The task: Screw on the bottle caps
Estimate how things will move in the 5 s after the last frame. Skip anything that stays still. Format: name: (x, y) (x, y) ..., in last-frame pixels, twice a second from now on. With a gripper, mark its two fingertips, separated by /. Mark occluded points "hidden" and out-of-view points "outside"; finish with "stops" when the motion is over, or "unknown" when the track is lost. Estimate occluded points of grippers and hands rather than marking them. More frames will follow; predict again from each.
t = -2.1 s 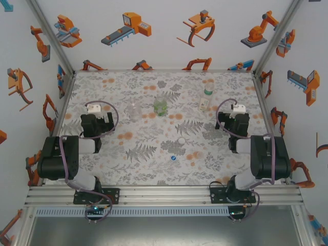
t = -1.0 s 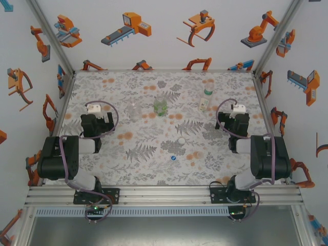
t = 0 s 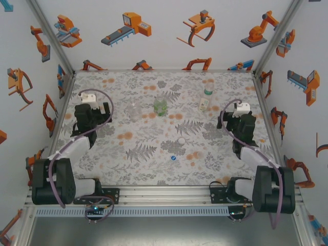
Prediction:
clear bottle with green label: (206, 97) (206, 97) (206, 97) (206, 97) (206, 97) (207, 96) (202, 92) (194, 87) (187, 85) (182, 87) (180, 87)
robot's left gripper: (91, 106)/(109, 105) (88, 106)/(107, 103) (92, 111)/(110, 107) (95, 112)/(113, 108) (96, 113)/(113, 108) (98, 110)/(115, 105) (111, 94)/(127, 93) (151, 84)/(157, 99) (170, 85)/(172, 103) (178, 92)/(178, 104) (178, 93)/(178, 105)
robot's right gripper: (222, 111)/(238, 112) (218, 113)/(233, 112) (205, 99)/(220, 100) (202, 89)/(219, 93) (204, 90)/(216, 93) (204, 92)/(214, 93) (193, 90)/(203, 87) (184, 83)/(189, 76) (175, 83)/(175, 74) (171, 85)/(170, 75) (173, 86)/(175, 73)

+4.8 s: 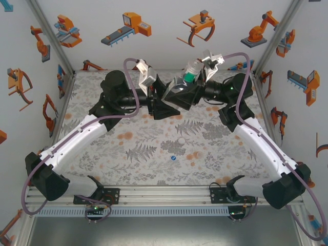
clear bottle with green label: (181, 87) (177, 86) (177, 86) (174, 89) (173, 91) (173, 92) (173, 100) (173, 106) (170, 115) (166, 128) (166, 131)
robot's left gripper: (179, 93)/(178, 105) (176, 92)/(176, 106) (176, 91)/(176, 107) (179, 88)/(179, 104) (179, 92)/(179, 105) (180, 93)/(179, 105) (180, 94)/(182, 100) (178, 104)/(182, 104) (173, 115)/(179, 113) (171, 127)/(177, 126) (168, 131)/(174, 130)
robot's right gripper: (171, 86)/(171, 76) (178, 79)/(180, 67) (177, 76)/(179, 67) (171, 79)/(173, 70) (170, 82)/(171, 72) (170, 82)/(172, 69) (186, 85)/(195, 72) (198, 97)/(206, 100) (191, 122)/(198, 130) stops

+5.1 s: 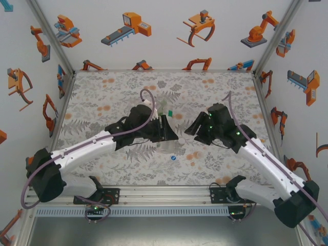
clear bottle with green label: (167, 131) (156, 124) (146, 116) (141, 112) stops
robot's left gripper: (170, 130)/(176, 129) (159, 123)/(167, 122) (144, 111)/(153, 111) (142, 106)/(151, 107) stops
robot's right gripper: (191, 124)/(199, 130) (191, 129)/(198, 130) (187, 129)/(190, 130) (186, 129)/(187, 129) (184, 129)/(187, 130) (180, 130)/(187, 131) (176, 130)/(185, 130) (175, 130)/(184, 130) (175, 131)/(184, 131) (175, 132)/(185, 132) (177, 132)/(179, 132)

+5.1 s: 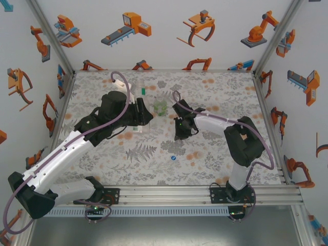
clear bottle with green label: (140, 110) (141, 110) (140, 111) (141, 112) (140, 112) (133, 111) (140, 114) (148, 121) (153, 126) (155, 128) (156, 128)
white bottle cap: (179, 139) (179, 137) (180, 138) (180, 138) (180, 138) (179, 138) (181, 136) (182, 130) (184, 126) (186, 126) (183, 125)
robot's left gripper: (142, 106)/(151, 107) (142, 106)/(151, 106) (142, 107)/(150, 107) (143, 109)/(151, 108) (142, 109)/(151, 109) (134, 107)/(143, 106) (141, 110)/(150, 112) (153, 119)/(158, 127) (160, 125)/(162, 137) (160, 127)/(161, 139) (161, 128)/(162, 139)
robot's right gripper: (175, 132)/(178, 132) (177, 129)/(180, 131) (179, 127)/(186, 131) (175, 127)/(183, 128) (175, 131)/(183, 130) (175, 132)/(183, 131) (176, 133)/(183, 132) (180, 118)/(187, 117) (179, 116)/(183, 111) (181, 121)/(184, 114) (180, 123)/(181, 114)

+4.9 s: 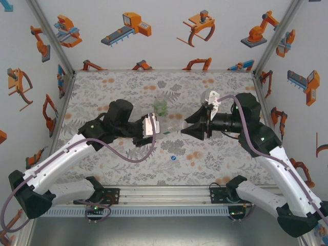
white bottle cap: (184, 126) (180, 125) (180, 127) (179, 129) (178, 131) (176, 127) (175, 123) (180, 122) stops
robot's left gripper: (161, 128)/(161, 140) (161, 129)/(161, 141) (162, 129)/(162, 141) (162, 132)/(161, 144) (161, 135)/(160, 146) (161, 130)/(160, 141) (160, 128)/(160, 139) (165, 123)/(166, 135) (166, 123)/(166, 135) stops
robot's right gripper: (181, 123)/(184, 115) (177, 124)/(178, 115) (176, 125)/(177, 117) (175, 129)/(175, 120) (174, 132)/(174, 123) (172, 120)/(176, 115) (175, 113)/(180, 117) (175, 108)/(183, 115) (178, 112)/(187, 104) (174, 126)/(175, 112) (174, 125)/(175, 115)

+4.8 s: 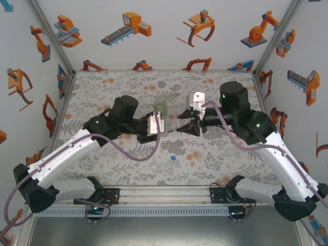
clear bottle with green label: (159, 126) (159, 125) (159, 123) (160, 124) (161, 125) (161, 125) (161, 125) (161, 125) (161, 123) (161, 119) (162, 119)
white bottle cap: (180, 123) (178, 121) (178, 118) (179, 120) (181, 121) (182, 121) (182, 121) (181, 121) (181, 118) (181, 113) (180, 114)
robot's left gripper: (166, 125)/(165, 137) (165, 123)/(165, 134) (163, 121)/(164, 132) (167, 120)/(168, 132) (168, 123)/(168, 135) (167, 124)/(167, 136) (167, 124)/(167, 136) (167, 125)/(167, 136) (167, 119)/(168, 131) (166, 116)/(168, 127) (168, 116)/(170, 127)
robot's right gripper: (174, 125)/(175, 115) (174, 113)/(178, 108) (179, 106)/(184, 112) (176, 97)/(186, 100) (177, 120)/(180, 104) (176, 124)/(177, 110) (176, 124)/(177, 111) (177, 122)/(177, 113) (180, 106)/(184, 104) (183, 101)/(187, 106) (179, 101)/(186, 107)

